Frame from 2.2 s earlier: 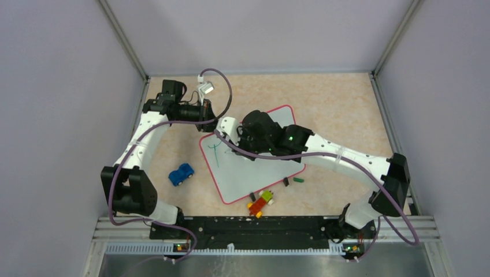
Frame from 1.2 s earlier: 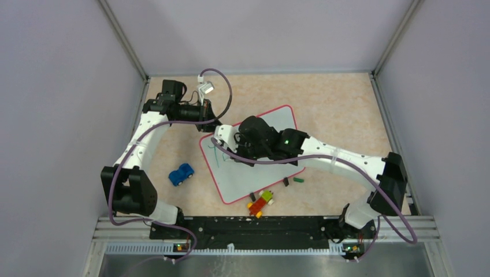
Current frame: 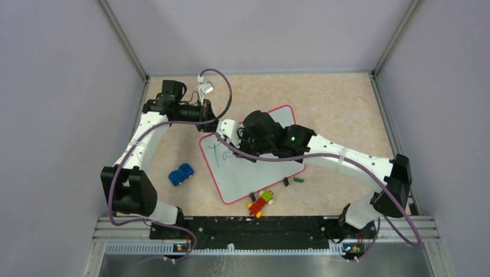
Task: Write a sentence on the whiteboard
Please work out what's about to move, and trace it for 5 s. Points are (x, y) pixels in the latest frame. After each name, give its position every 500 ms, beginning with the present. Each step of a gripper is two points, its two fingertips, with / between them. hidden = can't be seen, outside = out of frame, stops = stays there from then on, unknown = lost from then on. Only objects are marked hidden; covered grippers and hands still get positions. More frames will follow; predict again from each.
green whiteboard marker: (240, 152) (241, 152) (241, 151) (242, 150) (243, 156) (244, 153) (245, 149) (245, 148) (247, 152) (250, 150) (248, 147)
robot's right gripper: (237, 153)/(237, 153) (244, 151)/(245, 150) (243, 149)/(243, 149) (239, 150)/(240, 150) (242, 157)/(242, 156) (242, 139)/(242, 139) (242, 139)/(242, 139) (242, 149)/(242, 149) (245, 154)/(245, 153) (247, 150)/(247, 149) (245, 147)/(246, 146)

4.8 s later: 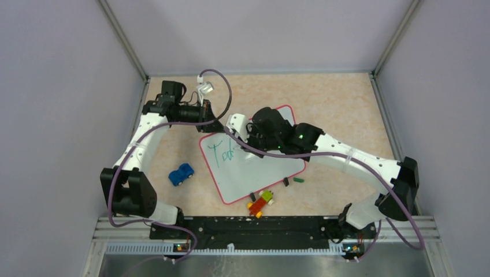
robot's right gripper: (245, 148)/(245, 147) (246, 146)/(246, 145) (245, 146)/(245, 145) (245, 153)/(246, 152) (248, 151)/(248, 150) (247, 142)/(247, 141) (249, 153)/(250, 152) (250, 146)/(250, 145) (250, 144)/(250, 143) (251, 143)/(251, 142) (255, 149)/(255, 148)

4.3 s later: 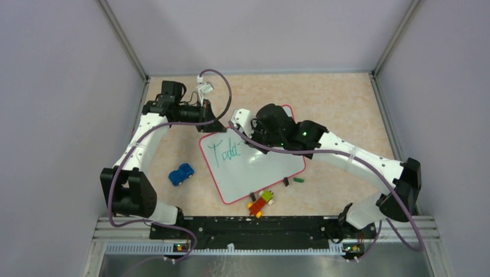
green whiteboard marker: (252, 143) (254, 142) (256, 142) (259, 141) (257, 151) (256, 152) (260, 147) (264, 144) (264, 145) (264, 144) (264, 136)
robot's right gripper: (250, 143)/(251, 142) (255, 150)/(255, 149) (256, 136)/(256, 135) (256, 140)/(257, 140) (256, 154)/(256, 153) (249, 154)/(249, 154) (263, 142)/(263, 141) (261, 143)/(261, 143) (261, 146)/(261, 146) (261, 146)/(261, 145) (261, 135)/(261, 134)

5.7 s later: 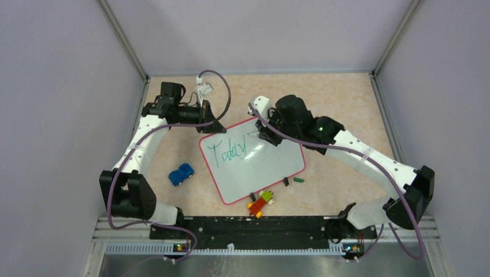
green whiteboard marker: (263, 135) (265, 141) (265, 141) (264, 139) (267, 142) (270, 145) (271, 148) (268, 150) (273, 141) (277, 132) (276, 129)
robot's right gripper: (260, 135)/(260, 134) (261, 142)/(261, 141) (266, 140)/(267, 139) (262, 140)/(262, 139) (262, 142)/(263, 142) (267, 145)/(267, 144) (267, 149)/(267, 148) (265, 151)/(266, 150) (276, 136)/(277, 135) (277, 129)/(278, 129) (274, 128)/(274, 128)

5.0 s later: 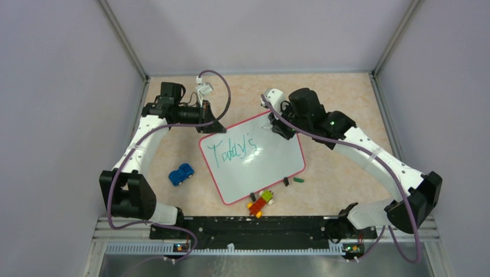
green whiteboard marker: (276, 129) (276, 134) (281, 144) (275, 152) (274, 141) (278, 138) (281, 137) (282, 137) (282, 138) (284, 139) (286, 140)
robot's right gripper: (274, 128)/(274, 127) (273, 134)/(274, 133) (278, 144)/(278, 143) (272, 153)/(272, 153) (271, 140)/(271, 140) (274, 137)/(275, 137) (278, 136)/(278, 136) (278, 136)/(278, 135) (279, 135)/(279, 134) (280, 141)/(280, 141) (284, 140)/(284, 139)

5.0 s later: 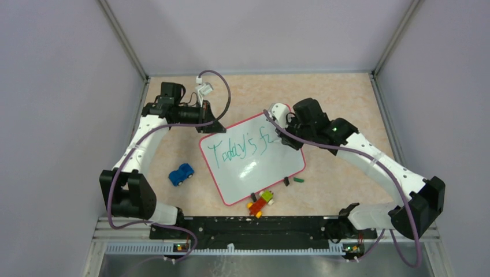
green whiteboard marker: (286, 140) (288, 135) (289, 132) (290, 129) (291, 126) (291, 125) (292, 127) (295, 125) (295, 122) (295, 126) (297, 132)
robot's right gripper: (284, 140)/(284, 139) (286, 131)/(286, 130) (286, 138)/(287, 138) (287, 133)/(288, 133) (289, 125)/(289, 124) (288, 121)/(289, 120) (289, 132)/(290, 132) (291, 129)/(291, 129) (293, 120)/(293, 119) (292, 127)/(293, 127) (296, 135)/(296, 135)

